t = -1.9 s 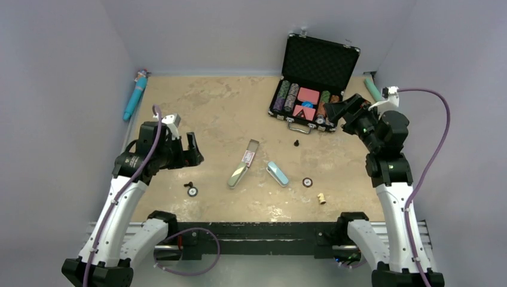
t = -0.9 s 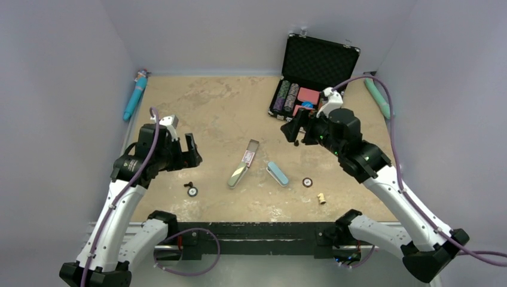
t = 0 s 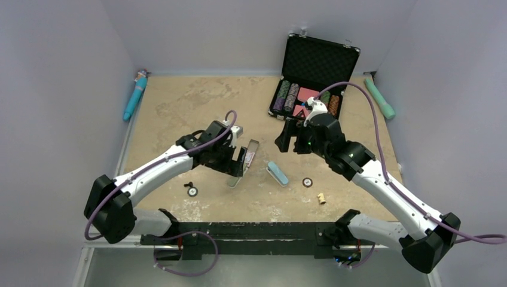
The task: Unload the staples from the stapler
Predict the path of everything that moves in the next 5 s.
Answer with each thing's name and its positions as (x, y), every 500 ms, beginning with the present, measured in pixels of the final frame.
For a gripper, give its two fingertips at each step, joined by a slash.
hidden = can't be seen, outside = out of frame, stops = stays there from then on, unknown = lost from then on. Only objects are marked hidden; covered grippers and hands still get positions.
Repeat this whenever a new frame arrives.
pale green stapler: (238, 175) (238, 175) (238, 175) (238, 175) (238, 173) (235, 158) (229, 143) (229, 130) (233, 120) (236, 112) (237, 111)
robot's left gripper: (222, 167)/(241, 174) (226, 167)/(243, 175) (230, 171)/(243, 178) (236, 174)/(241, 177) (241, 172)/(246, 175) (236, 156)/(242, 159) (224, 138)/(230, 140) (226, 124)/(230, 126) (232, 113)/(235, 115) (236, 106)/(239, 107) (239, 105)/(242, 106)
robot's right gripper: (276, 141)/(297, 140) (281, 147)/(301, 148) (277, 149)/(296, 150) (275, 147)/(294, 149) (273, 137)/(291, 140) (264, 107)/(276, 110) (273, 91)/(278, 91) (258, 99)/(262, 97) (252, 104)/(253, 99) (250, 107)/(248, 100) (250, 106)/(248, 100)

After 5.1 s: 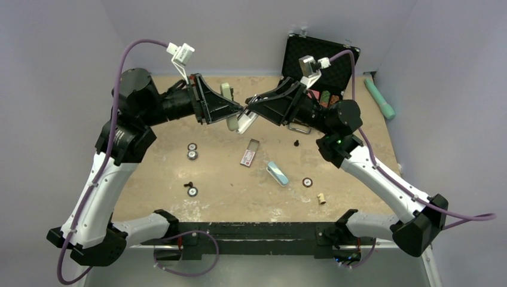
pale green stapler: (238, 111) (237, 113) (236, 122) (235, 142) (237, 153) (237, 160) (238, 164) (237, 166) (237, 167) (237, 169) (241, 164)
robot's left gripper: (240, 105)/(242, 106) (238, 106)/(241, 109) (215, 113)/(230, 124) (202, 110)/(222, 118) (229, 142)/(235, 144) (222, 145)/(241, 148) (236, 144)/(241, 144) (234, 160)/(236, 160) (233, 166)/(235, 166) (224, 164)/(235, 163) (213, 139)/(232, 140)
robot's right gripper: (248, 104)/(246, 100) (246, 104)/(245, 101) (245, 112)/(245, 110) (240, 130)/(243, 130) (238, 140)/(242, 141) (238, 153)/(243, 154) (238, 154)/(242, 155) (238, 152)/(243, 153) (236, 155)/(241, 157) stops

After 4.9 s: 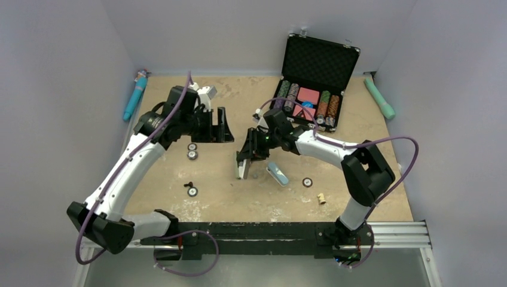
pale green stapler: (242, 166) (234, 153) (224, 134) (226, 126) (222, 127) (220, 127) (218, 127) (219, 129) (210, 128) (207, 147) (214, 161)
robot's left gripper: (215, 139)/(233, 139) (202, 150)/(220, 152) (208, 143)/(225, 149) (219, 131)/(229, 137) (226, 129)/(234, 135) (233, 133)/(235, 135) (232, 134)/(235, 136) (230, 138)/(233, 140) (221, 136)/(226, 137) (207, 154)/(214, 153) (214, 169)/(221, 169)
robot's right gripper: (238, 159)/(243, 160) (231, 144)/(235, 146) (222, 124)/(224, 125) (224, 117)/(224, 117) (221, 118)/(220, 118) (217, 119)/(215, 118) (216, 120)/(215, 119) (216, 122)/(214, 121) (239, 104)/(246, 107) (251, 123)/(263, 127) (252, 124)/(265, 128)

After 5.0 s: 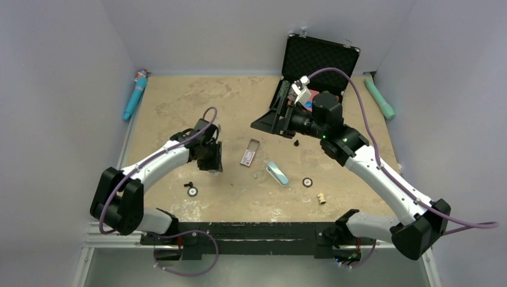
pale green stapler: (215, 162) (216, 170) (217, 174) stops
light blue stapler: (277, 174) (277, 174) (277, 174) (277, 174) (277, 174) (277, 174) (273, 172) (260, 165) (247, 161) stops
robot's left gripper: (214, 170)/(221, 170) (213, 174)/(223, 174) (209, 170)/(227, 170) (198, 162)/(216, 163) (184, 168)/(203, 169) (183, 168)/(202, 169) (184, 167)/(202, 168) (201, 168)/(217, 171) (210, 153)/(223, 159) (221, 150)/(227, 161) (227, 159)/(228, 167)
robot's right gripper: (252, 124)/(265, 128) (251, 125)/(264, 128) (252, 127)/(266, 130) (259, 147)/(277, 148) (265, 162)/(284, 162) (269, 172)/(282, 171) (273, 170)/(278, 170) (257, 159)/(261, 157) (245, 153)/(248, 151) (245, 154)/(244, 151) (245, 152)/(243, 149)

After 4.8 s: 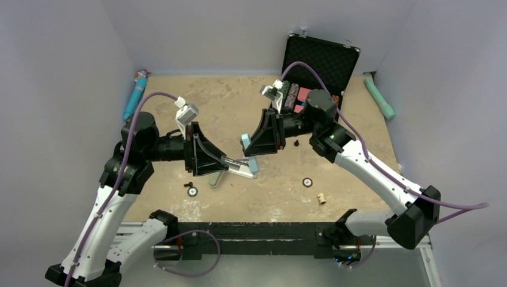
light blue stapler: (243, 161) (243, 160) (245, 162) (250, 163) (255, 163) (258, 172) (258, 179) (257, 179) (235, 194) (231, 194) (244, 178)
robot's left gripper: (226, 156)/(228, 165) (228, 162)/(229, 164) (231, 164)/(231, 165) (236, 166)/(237, 166) (242, 166)/(242, 165) (243, 172)/(244, 171) (240, 178)/(242, 176) (238, 178)/(240, 175) (227, 187)/(229, 185) (222, 189)/(224, 187) (229, 172)/(231, 170)
robot's right gripper: (245, 152)/(243, 149) (244, 152)/(242, 149) (243, 152)/(242, 150) (249, 152)/(250, 152) (257, 151)/(258, 154) (263, 160)/(265, 165) (268, 172)/(270, 178) (268, 174)/(271, 180) (274, 183)/(274, 183) (274, 180)/(274, 180) (259, 150)/(273, 161)

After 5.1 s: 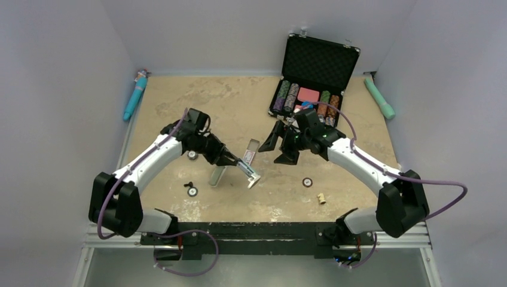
light blue stapler: (248, 173) (257, 161) (260, 158) (262, 167) (262, 181) (261, 175) (255, 157) (255, 149) (253, 142) (246, 140) (231, 140)
robot's left gripper: (237, 164)/(238, 161) (250, 143)/(252, 140) (254, 137)/(255, 136) (248, 153)/(249, 151) (224, 177)/(225, 175) (209, 183)/(220, 172) (208, 168)/(224, 155) (219, 159)/(219, 159) (230, 153)/(230, 153) (234, 143)/(234, 143) (232, 144)/(232, 144)
robot's right gripper: (260, 150)/(274, 160) (254, 140)/(265, 147) (257, 142)/(258, 143) (268, 152)/(270, 156) (277, 180)/(279, 186) (272, 172)/(275, 177) (267, 146)/(270, 151) (268, 144)/(271, 149) (265, 133)/(268, 138) (257, 131)/(260, 136) (229, 134)/(233, 137)

